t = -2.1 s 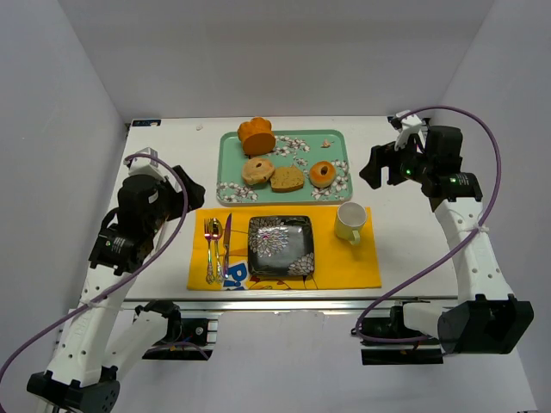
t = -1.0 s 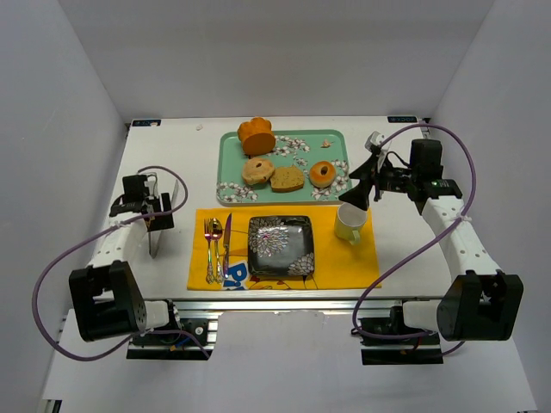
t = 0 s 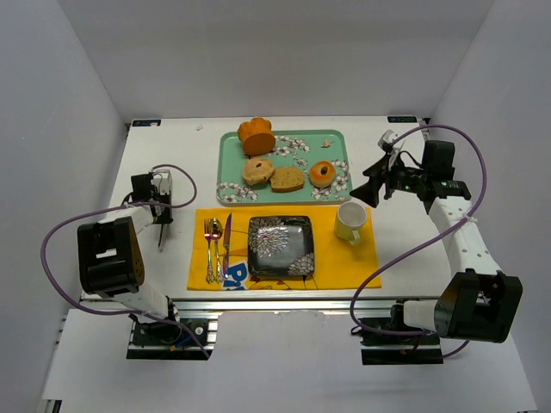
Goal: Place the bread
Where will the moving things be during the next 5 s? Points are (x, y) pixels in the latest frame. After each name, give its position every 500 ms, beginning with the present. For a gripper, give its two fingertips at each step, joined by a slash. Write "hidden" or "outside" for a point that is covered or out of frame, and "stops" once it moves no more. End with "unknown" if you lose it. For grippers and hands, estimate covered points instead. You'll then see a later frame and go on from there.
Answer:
metal tongs: (165, 212) (167, 178) (214, 184) (223, 188) (229, 185) (231, 188) (232, 195) (234, 191) (253, 238) (249, 250) (246, 232)
pale speckled bagel: (257, 170) (257, 170) (257, 170) (257, 170) (258, 170) (258, 170) (258, 170) (266, 162) (297, 216) (295, 237) (295, 238)
robot's left gripper: (163, 218)/(168, 218) (168, 186)/(172, 185) (211, 191)/(220, 188) (220, 197)/(229, 192) (225, 195)/(234, 188) (229, 199)/(237, 191) (233, 199)/(237, 196) (231, 192)/(234, 189) (254, 247)/(258, 245) (244, 258)/(254, 255) (239, 239)/(250, 236)

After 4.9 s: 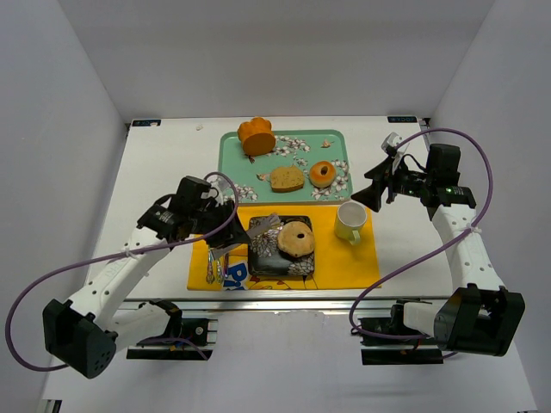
metal tongs: (246, 236) (244, 200) (249, 190) (252, 194) (239, 206) (234, 230) (240, 223) (250, 200) (274, 181) (284, 180) (289, 186)
bread slice: (287, 179) (287, 179) (287, 179) (292, 184) (287, 184) (283, 211) (281, 221) stops
robot's left gripper: (239, 243)/(250, 240) (240, 207)/(249, 202) (247, 194)/(256, 189) (254, 199)/(258, 197) (237, 195)/(240, 193) (233, 242)/(236, 240) (225, 243)/(235, 236) (233, 209)/(236, 206) (272, 188)/(278, 183) (282, 188)/(289, 183) (285, 195)/(292, 190)

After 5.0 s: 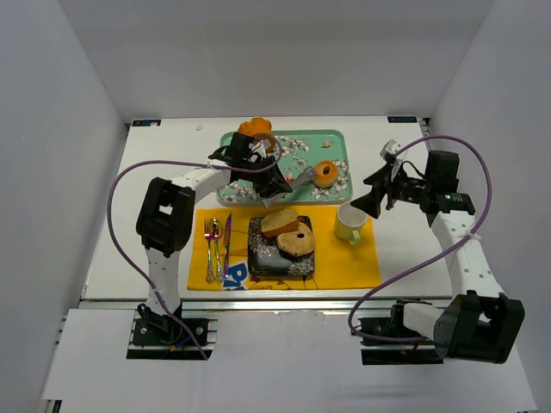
metal tongs: (289, 187) (289, 186) (270, 204) (247, 229) (227, 271) (226, 283) (225, 281) (208, 248) (181, 200) (174, 214) (168, 220)
glossy orange bagel: (325, 174) (325, 172) (311, 181) (294, 195) (272, 231) (267, 247) stops
robot's left gripper: (285, 195)/(291, 191) (289, 192)/(292, 189) (285, 179)/(288, 176) (243, 239)/(247, 238) (228, 279)/(231, 277) (227, 291)/(230, 289) (223, 291)/(231, 285) (212, 271)/(213, 270) (191, 202)/(193, 202) (166, 220)/(176, 220) (154, 225)/(179, 223)
robot's right gripper: (350, 201)/(363, 181) (351, 202)/(363, 182) (351, 202)/(364, 182) (350, 203)/(362, 183) (346, 207)/(358, 187) (346, 209)/(357, 188) (346, 209)/(357, 188) (346, 209)/(357, 188) (347, 209)/(358, 187) (347, 213)/(357, 190) (352, 204)/(367, 188)

